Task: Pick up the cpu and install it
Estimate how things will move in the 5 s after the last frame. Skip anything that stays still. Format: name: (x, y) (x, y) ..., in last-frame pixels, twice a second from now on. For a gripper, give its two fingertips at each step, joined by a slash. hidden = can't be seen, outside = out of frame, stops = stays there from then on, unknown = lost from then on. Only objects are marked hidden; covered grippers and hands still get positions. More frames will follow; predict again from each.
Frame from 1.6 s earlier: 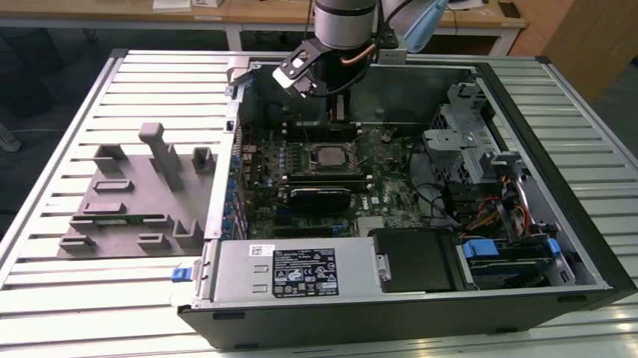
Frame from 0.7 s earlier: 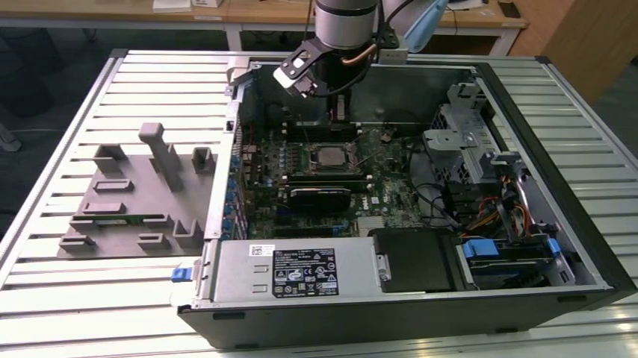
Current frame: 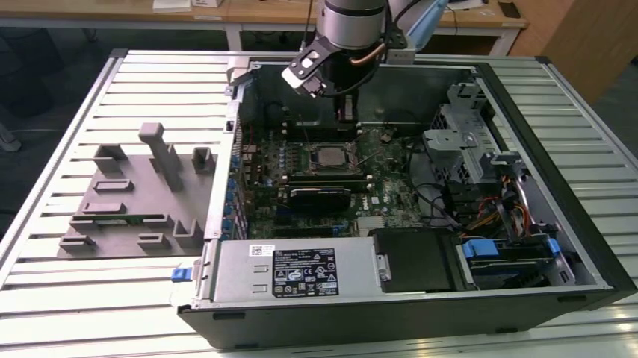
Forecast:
gripper: (341, 137)/(340, 137) (348, 137)/(348, 137) (356, 137)/(356, 137) (365, 137)/(365, 137) (373, 137)/(373, 137) (382, 137)/(382, 137) (384, 137)/(384, 137) (389, 137)/(389, 137) (389, 140)/(389, 139) stops

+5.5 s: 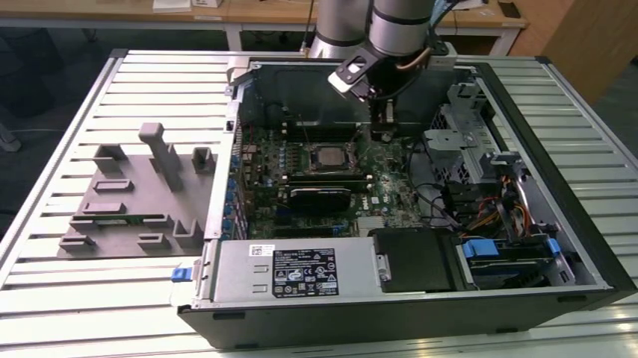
metal CPU socket retention plate: (360, 143) (355, 142) (344, 147) (332, 156) stops
gripper: (376, 139)/(376, 139) (367, 139)/(367, 139) (359, 139)/(359, 138) (352, 139)/(352, 138) (350, 139)/(350, 139) (347, 141)/(347, 140) (343, 143)/(343, 143) (339, 145)/(339, 144) (335, 146)/(335, 146) stops

